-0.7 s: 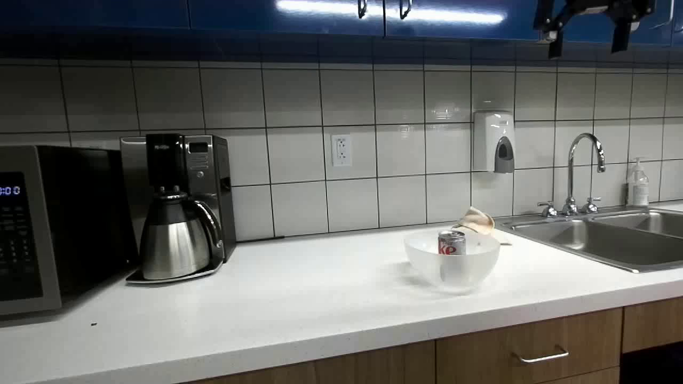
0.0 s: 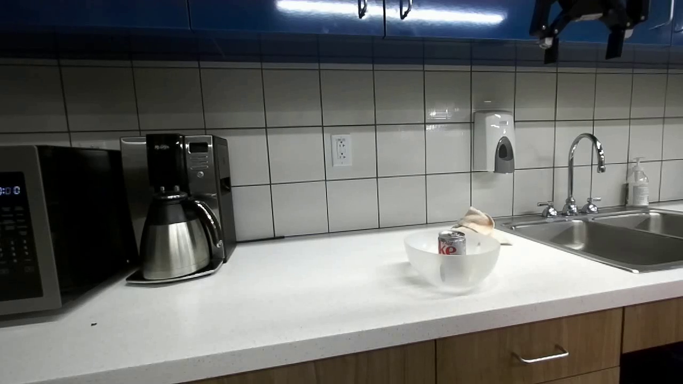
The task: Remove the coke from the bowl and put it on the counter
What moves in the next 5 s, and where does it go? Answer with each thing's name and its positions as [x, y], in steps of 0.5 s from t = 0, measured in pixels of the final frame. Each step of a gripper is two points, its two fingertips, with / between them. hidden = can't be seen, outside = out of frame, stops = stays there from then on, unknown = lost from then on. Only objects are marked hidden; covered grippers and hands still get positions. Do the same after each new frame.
silver Diet Coke can: [452, 257] [452, 257] [452, 257] [452, 257] [452, 257] [452, 257] [452, 257] [452, 257] [452, 257] [452, 245] [452, 232]
gripper: [609, 59]/[554, 64] [577, 97]/[526, 100] [543, 142]/[498, 143] [512, 186]/[471, 186] [498, 210]/[459, 212] [478, 226]/[441, 228] [472, 240]/[437, 243] [476, 248]/[440, 250] [472, 253]/[436, 255] [463, 257]/[439, 259] [462, 242]/[438, 243]

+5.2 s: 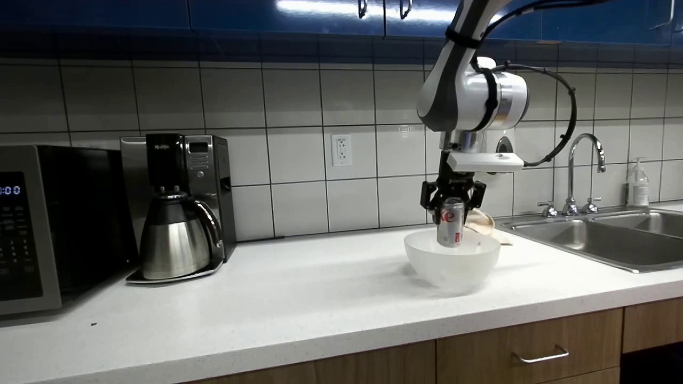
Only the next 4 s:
silver Diet Coke can: [450, 222] [478, 196] [506, 176] [537, 199] [556, 239] [555, 253] stops
gripper: [460, 224]/[437, 226] [471, 187]/[448, 188] [516, 175]/[491, 177] [546, 199]/[519, 200] [567, 240]/[538, 240] [569, 253]/[534, 253] [557, 217]/[521, 220] [547, 175]/[512, 177] [552, 139]/[510, 138]

